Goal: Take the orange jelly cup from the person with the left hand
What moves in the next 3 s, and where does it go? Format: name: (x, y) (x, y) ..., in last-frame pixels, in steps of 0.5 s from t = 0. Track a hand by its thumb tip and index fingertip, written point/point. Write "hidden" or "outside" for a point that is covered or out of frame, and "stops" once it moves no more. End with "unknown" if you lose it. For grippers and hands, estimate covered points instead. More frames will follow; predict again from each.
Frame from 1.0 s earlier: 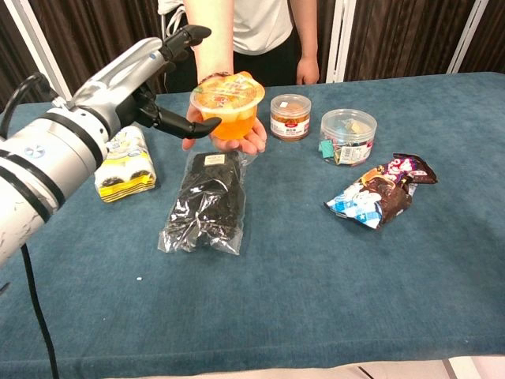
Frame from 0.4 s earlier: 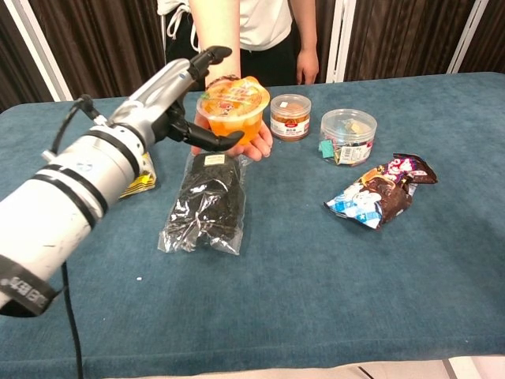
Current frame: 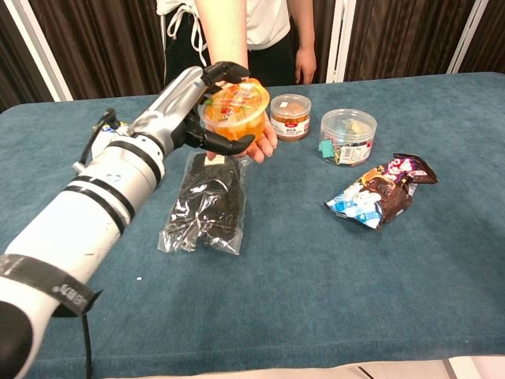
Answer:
orange jelly cup: (234, 111) (242, 111) (219, 43) (102, 124) (65, 211) (72, 224) (72, 224)
robot hand: (254, 137)/(250, 74) (260, 126)/(255, 93) (238, 67)/(233, 26) (120, 145)/(118, 110) (78, 227)/(78, 199) (86, 249)/(79, 166) outside
human hand on the left: (209, 158)/(239, 156) (212, 159)/(241, 156) (204, 148)/(247, 151) (197, 141)/(244, 144) (195, 140)/(247, 144) (190, 140)/(246, 147) (192, 141)/(249, 148)

